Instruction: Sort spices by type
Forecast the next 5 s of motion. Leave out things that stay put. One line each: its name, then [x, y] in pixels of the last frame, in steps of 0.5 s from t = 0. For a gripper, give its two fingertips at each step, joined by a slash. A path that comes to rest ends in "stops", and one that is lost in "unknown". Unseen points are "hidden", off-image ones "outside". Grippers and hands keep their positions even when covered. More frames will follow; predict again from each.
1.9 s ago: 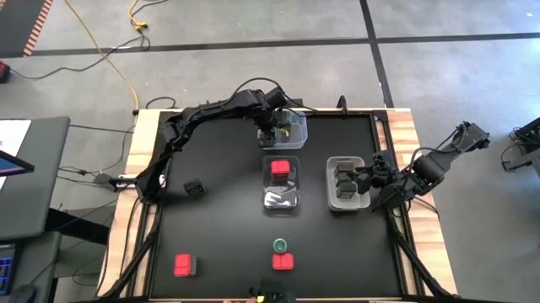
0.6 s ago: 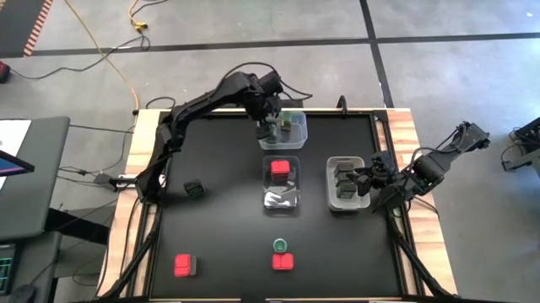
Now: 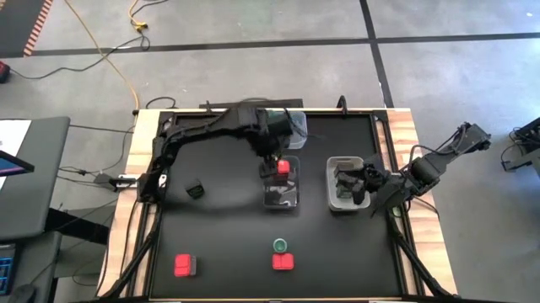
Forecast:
red-lidded spice container: [283, 261] [283, 261] [283, 261] [283, 261] [283, 261] [283, 261] [283, 261] [281, 263] [291, 252] [301, 240] [305, 221]
robot's left gripper: [270, 152]/[273, 168] [248, 164]/[254, 181] [215, 182]/[221, 197] [213, 185]/[219, 200] [213, 185]/[218, 201] [212, 190]/[215, 206] stops
robot's right gripper: [338, 180]/[345, 172] [326, 190]/[331, 178] [321, 182]/[329, 169] [317, 181]/[324, 165] [307, 229]/[309, 206] [302, 273]/[303, 250] [289, 273]/[292, 251] [283, 280]/[284, 257] [279, 276]/[281, 259] [298, 277]/[300, 262] [303, 223]/[304, 208]

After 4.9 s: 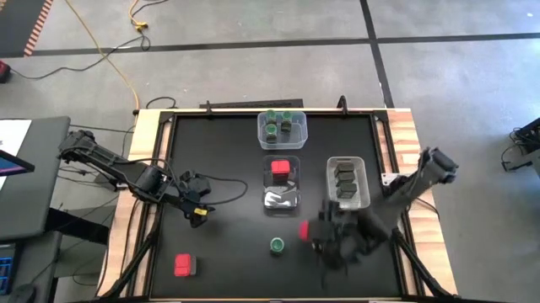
red-lidded spice container: [310, 231] [290, 192] [284, 188] [282, 189] [283, 184] stops
robot's right gripper: [308, 237]/[310, 222] [288, 200]/[286, 186] [283, 194]/[281, 182] [280, 196]/[279, 184] [281, 191]/[280, 179] [281, 189]/[281, 177] stops

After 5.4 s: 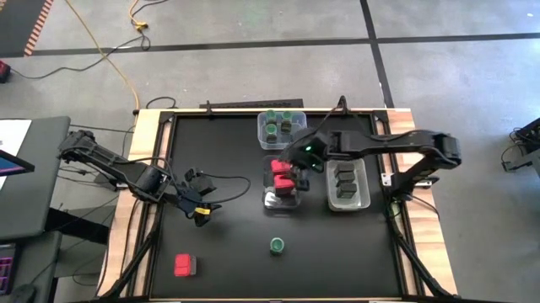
black spice jar: hidden hidden [194, 189] [194, 189] [194, 188] [208, 187] [238, 185] [276, 184] [286, 187] [289, 184] [292, 183]
robot's left gripper: [217, 190]/[221, 206] [217, 183]/[225, 196] [192, 171]/[202, 183] [185, 178]/[193, 191] [189, 184]/[193, 192] [201, 183]/[204, 189] [226, 179]/[227, 186] [264, 178]/[266, 186] [271, 182]/[273, 191] [275, 181]/[276, 189] [278, 179]/[280, 188]
robot's right gripper: [280, 178]/[279, 162] [298, 177]/[301, 162] [306, 176]/[310, 162] [307, 173]/[310, 158] [308, 172]/[310, 156] [323, 159]/[329, 143] [338, 175]/[347, 164] [298, 195]/[303, 179] [287, 189]/[290, 171] [283, 188]/[283, 171] [283, 187]/[283, 173]

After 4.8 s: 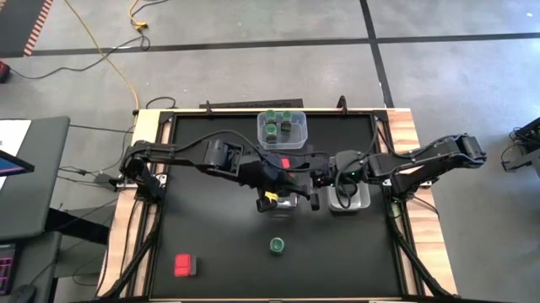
black spice jar: [292, 183] [293, 183] [294, 182] [305, 177] [317, 173] [312, 174] [306, 175] [300, 175] [295, 176] stops
robot's left gripper: [277, 179]/[279, 188] [279, 180]/[281, 189] [279, 179]/[281, 189] [279, 170]/[282, 186] [249, 157]/[254, 173] [248, 173]/[255, 187] [279, 175]/[282, 190] [295, 175]/[297, 191] [296, 172]/[298, 186] stops
robot's right gripper: [283, 188]/[283, 171] [283, 185]/[283, 177] [283, 184]/[283, 176] [284, 184]/[284, 176] [315, 170]/[317, 163] [316, 172]/[318, 164] [306, 170]/[305, 162] [303, 176]/[301, 167] [298, 176]/[297, 168] [297, 173]/[296, 164] [297, 174]/[296, 163]

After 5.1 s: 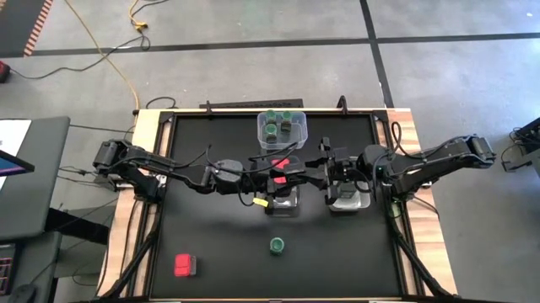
black spice jar: [294, 174] [294, 175] [280, 174] [274, 177] [272, 180] [271, 181] [271, 181] [272, 180] [290, 181] [331, 184] [344, 190]
robot's left gripper: [296, 175]/[297, 183] [296, 175]/[297, 183] [279, 173]/[280, 180] [265, 176]/[267, 183] [263, 181]/[264, 188] [261, 184]/[261, 192] [261, 183]/[261, 191] [261, 183]/[261, 192] [259, 178]/[261, 193] [247, 170]/[250, 185] [247, 171]/[250, 185]
robot's right gripper: [297, 174]/[296, 163] [301, 174]/[299, 157] [320, 166]/[319, 149] [290, 179]/[290, 161] [269, 187]/[269, 169] [266, 191]/[265, 174] [266, 188]/[265, 178] [267, 188]/[266, 178] [281, 187]/[281, 178] [332, 185]/[333, 176] [352, 198]/[353, 190]

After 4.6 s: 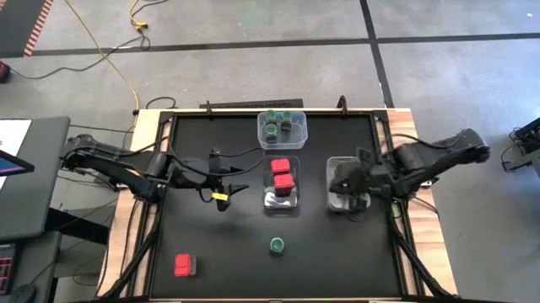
black spice jar: [339, 185] [345, 191] [346, 196] [347, 199] stops
robot's left gripper: [245, 170]/[249, 185] [246, 171]/[250, 185] [246, 171]/[250, 185] [246, 171]/[250, 185] [248, 170]/[252, 184] [248, 170]/[252, 184] [248, 170]/[252, 184] [248, 170]/[252, 184] [242, 168]/[248, 179] [218, 187]/[228, 190] [204, 215]/[217, 216]
robot's right gripper: [341, 189]/[342, 180] [354, 199]/[354, 191] [349, 205]/[349, 196] [347, 207]/[347, 199] [347, 208]/[347, 199] [348, 208]/[347, 198] [348, 210]/[347, 196] [350, 205]/[349, 191] [336, 194]/[337, 180] [326, 175]/[331, 162] [322, 172]/[327, 158]

